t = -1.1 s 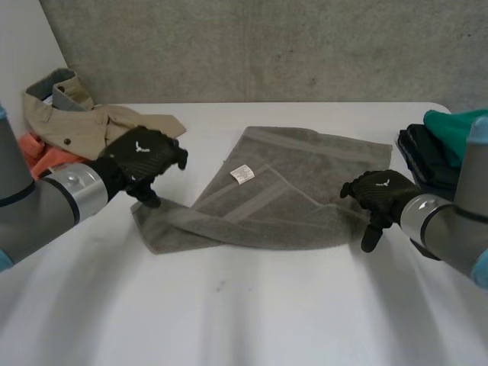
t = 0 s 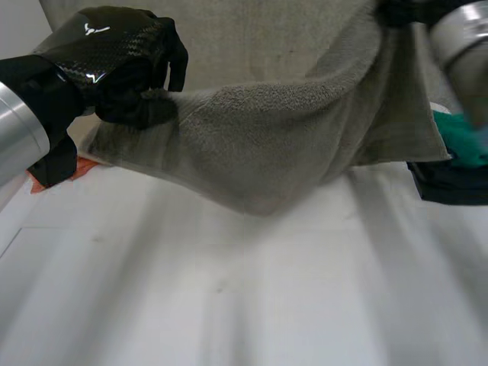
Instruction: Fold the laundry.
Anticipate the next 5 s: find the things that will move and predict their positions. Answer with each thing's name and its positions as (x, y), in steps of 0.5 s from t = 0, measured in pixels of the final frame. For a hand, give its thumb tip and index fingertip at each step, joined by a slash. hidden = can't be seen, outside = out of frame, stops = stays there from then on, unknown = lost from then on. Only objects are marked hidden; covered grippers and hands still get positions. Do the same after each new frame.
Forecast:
gray towel: (278, 130) (218, 159) (210, 133) (234, 167) (259, 200) (281, 224) (294, 213) (277, 189) (265, 64) (242, 171) (239, 181)
left robot hand: (172, 111)/(156, 95) (175, 89)/(160, 76) (183, 27)/(168, 19) (166, 101)/(165, 77) (149, 175)/(163, 134) (141, 235)/(165, 180) (167, 237)/(188, 181) (159, 194)/(163, 177) outside (139, 188)/(148, 170) (123, 213)/(135, 187)
right robot hand: (385, 21)/(377, 11) (281, 140)/(270, 78) (325, 210)/(326, 183) (331, 222)/(329, 191) (336, 234)/(331, 199) (343, 224)/(334, 191) (354, 128)/(341, 115) (376, 188)/(361, 181) outside (338, 208)/(327, 194) (351, 212)/(344, 198)

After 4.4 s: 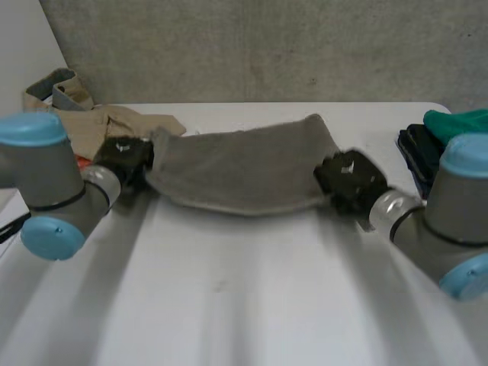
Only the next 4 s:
gray towel: (242, 169) (240, 179) (237, 189) (239, 189) (246, 194) (256, 200) (257, 95) (261, 108) (271, 250)
left robot hand: (143, 183)/(150, 167) (126, 208)/(137, 183) (110, 232)/(125, 200) (116, 236)/(129, 211) (124, 215)/(132, 201) (113, 170)/(122, 158) (95, 86)/(98, 70) (92, 128)/(96, 111) (104, 272)/(115, 258)
right robot hand: (335, 207)/(323, 193) (349, 211)/(341, 197) (362, 214)/(358, 202) (380, 209)/(374, 197) (391, 210)/(381, 197) (408, 184)/(399, 171) (447, 91)/(438, 70) (468, 126)/(453, 104) (467, 274)/(441, 262)

